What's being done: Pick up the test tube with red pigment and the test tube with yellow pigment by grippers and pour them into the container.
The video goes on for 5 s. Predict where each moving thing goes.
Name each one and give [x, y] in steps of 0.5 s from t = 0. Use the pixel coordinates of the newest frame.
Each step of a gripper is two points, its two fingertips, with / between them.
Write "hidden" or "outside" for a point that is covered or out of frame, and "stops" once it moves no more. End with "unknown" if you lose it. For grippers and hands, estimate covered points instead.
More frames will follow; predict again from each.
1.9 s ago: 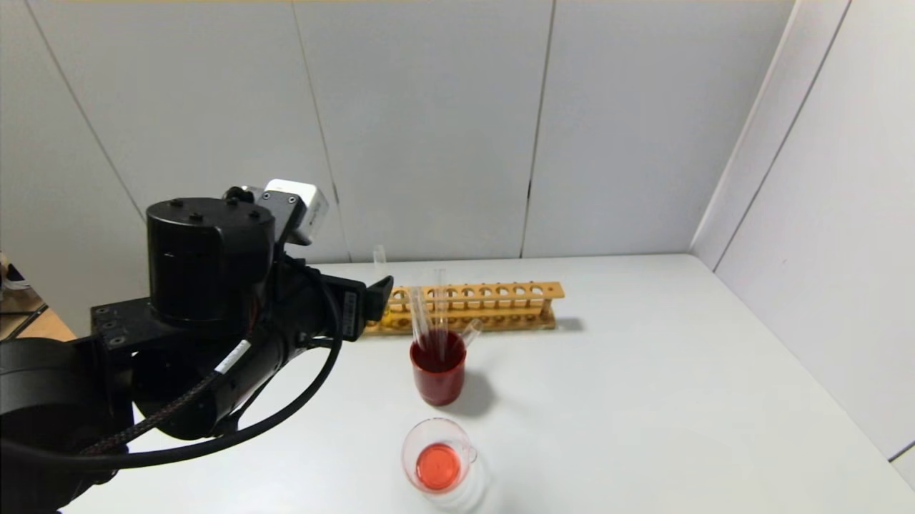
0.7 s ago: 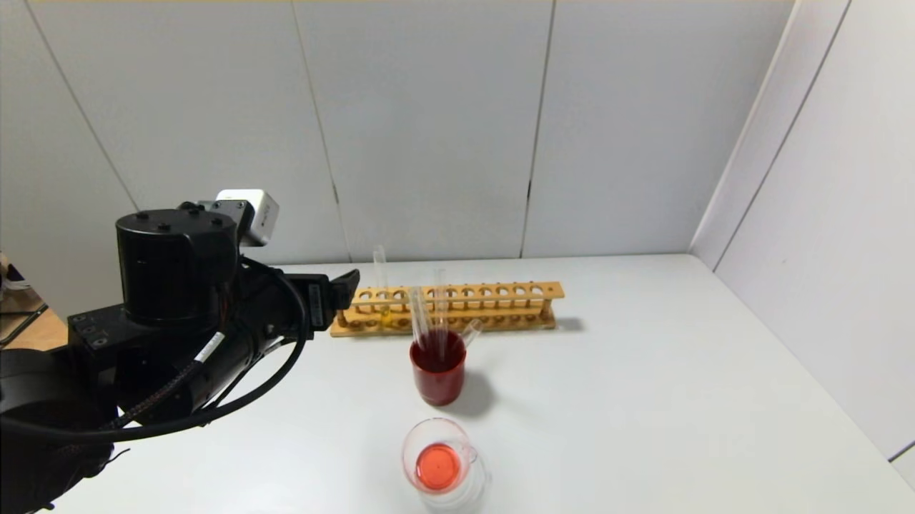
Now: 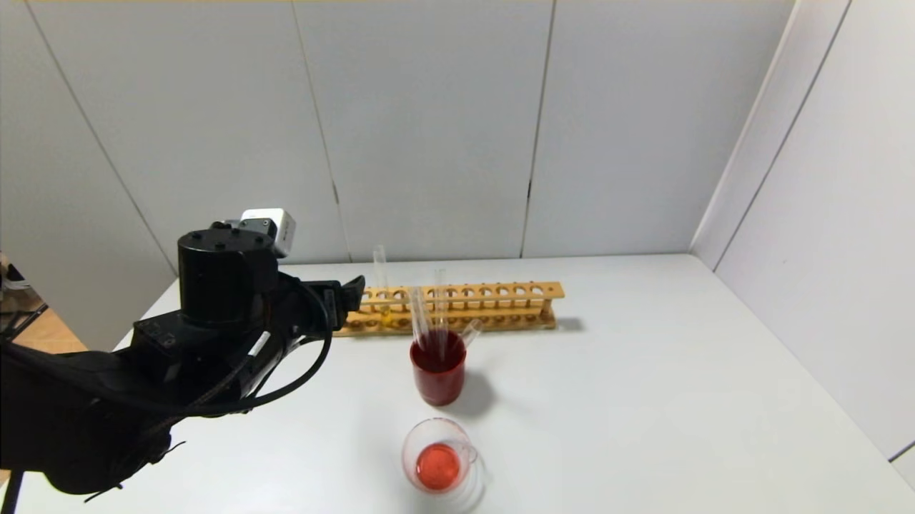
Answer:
test tube with yellow pigment: [383, 287] [383, 287] [383, 287] [383, 287] [383, 287] [383, 287] [382, 286] [382, 284] [377, 257] [356, 201] [336, 256]
robot's left gripper: [287, 286]/[359, 283] [312, 283]/[375, 281] [328, 280]/[388, 278] [341, 277]/[398, 277] [348, 279]/[404, 280] [352, 279]/[404, 280] [372, 280]/[389, 280] [379, 281]/[387, 281] [375, 256]/[383, 257] [357, 195]/[366, 196] [325, 196]/[336, 197]

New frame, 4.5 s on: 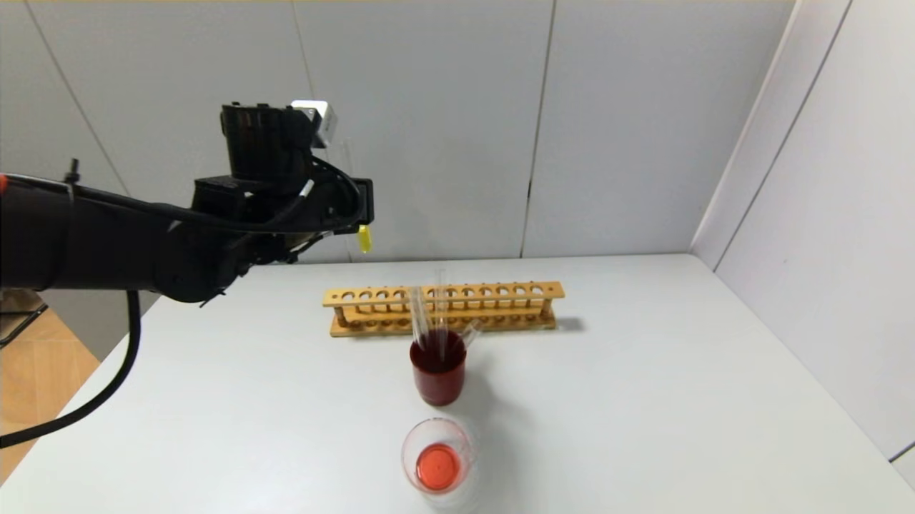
test tube with yellow pigment: [355, 197] [335, 260] [316, 324] [298, 384] [315, 409] [331, 434] [344, 446] [352, 442] [360, 437] [366, 429] [366, 424]
robot's left gripper: [355, 192]/[364, 192] [324, 200]/[335, 201] [303, 278]/[317, 282] [300, 368]/[313, 374] [297, 416]/[308, 426] [320, 420]/[329, 431] [350, 449]/[356, 462] [365, 449]/[369, 462] [370, 423]/[372, 435] [373, 419]/[374, 431] [370, 413]/[370, 425]

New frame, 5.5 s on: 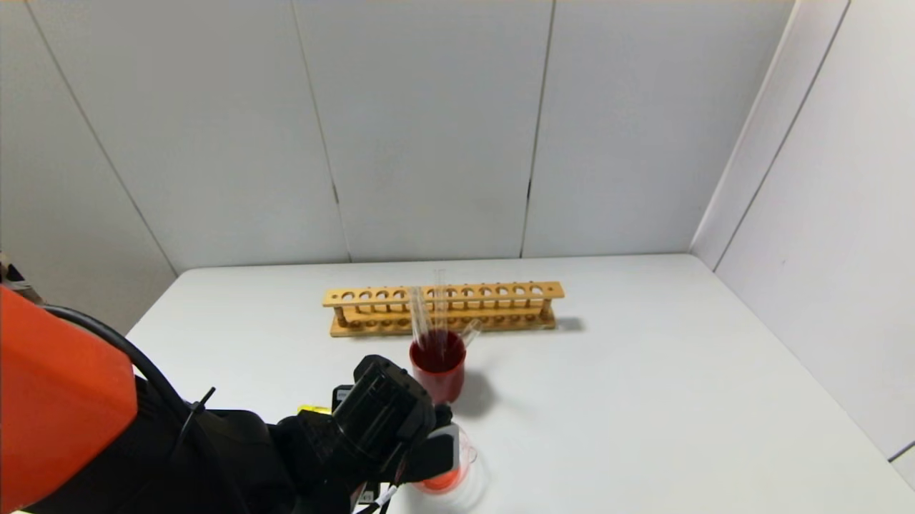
test tube with yellow pigment: [367, 425] [361, 425] [364, 414] [366, 406] [366, 405] [369, 407] [369, 413] [374, 413] [375, 408] [372, 404] [372, 398]
robot's left gripper: [375, 416]/[374, 428] [368, 418]/[367, 430] [373, 405]/[371, 417] [375, 398]/[373, 410] [377, 398]/[374, 410] [376, 400]/[372, 411] [376, 409]/[372, 420] [380, 409]/[376, 420] [383, 407]/[378, 418] stops

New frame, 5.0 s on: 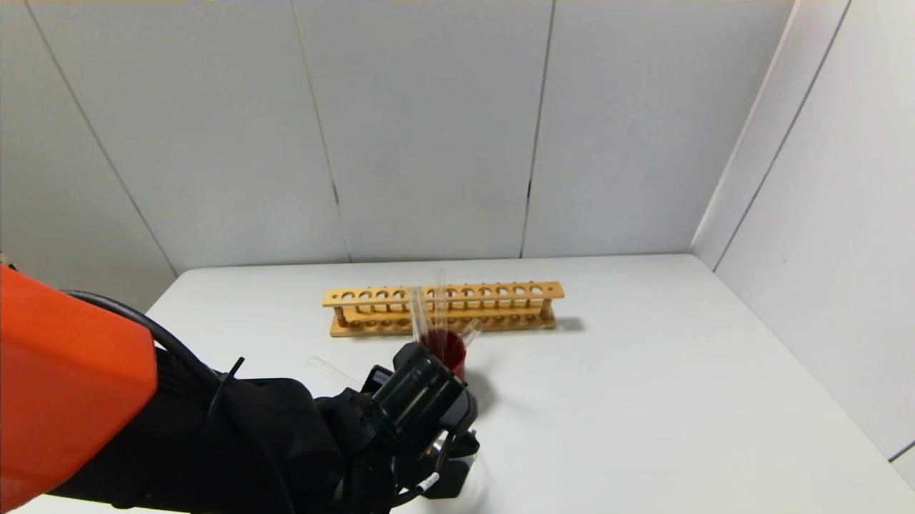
robot's left gripper: [383, 401]/[377, 412] [382, 402]/[376, 413] [383, 402]/[376, 413] [376, 399]/[369, 410] [377, 402]/[370, 412] [376, 400]/[369, 410] [389, 396]/[382, 406] [393, 397]/[385, 407] [394, 393]/[386, 402] stops

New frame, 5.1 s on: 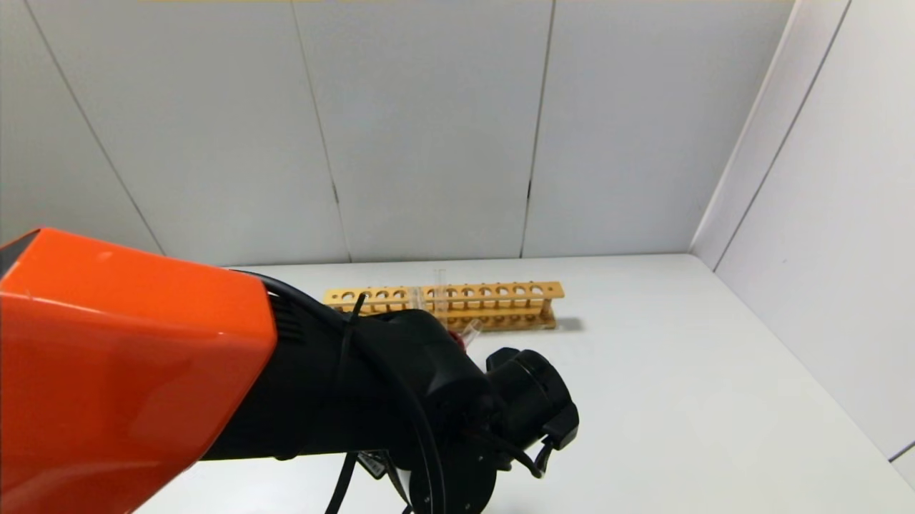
robot's left gripper: [394, 385]/[385, 394] [389, 375]/[382, 386] [373, 400]/[372, 415] [430, 331]/[440, 341] [436, 285]/[449, 289] [446, 285]/[458, 286] [441, 298]/[453, 300] [439, 303]/[449, 305] [439, 315]/[450, 317] [435, 326]/[445, 328] [436, 326]/[447, 328]

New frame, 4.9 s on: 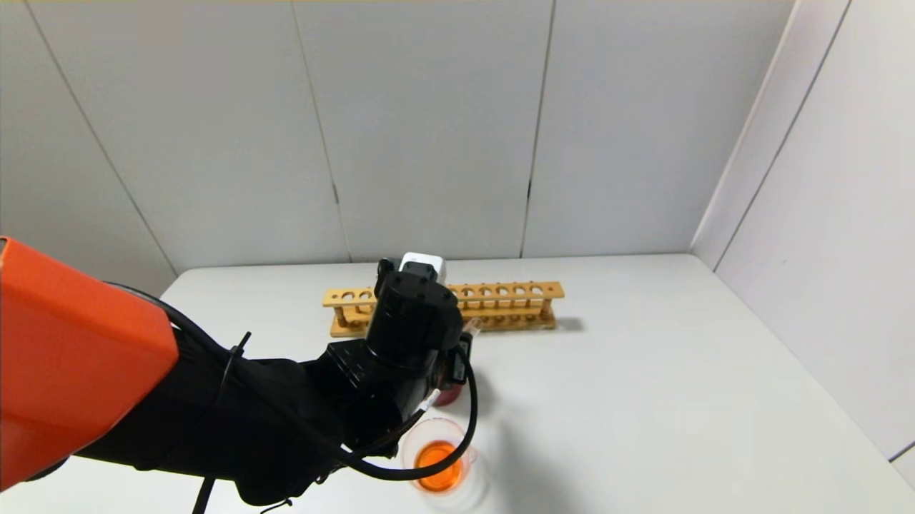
robot's left gripper: [437, 326]/[447, 328] [424, 328]/[456, 334] [403, 312]/[474, 325] [355, 253]/[436, 263] [241, 194]/[338, 206] [27, 221]/[153, 215] outside outside outside outside outside

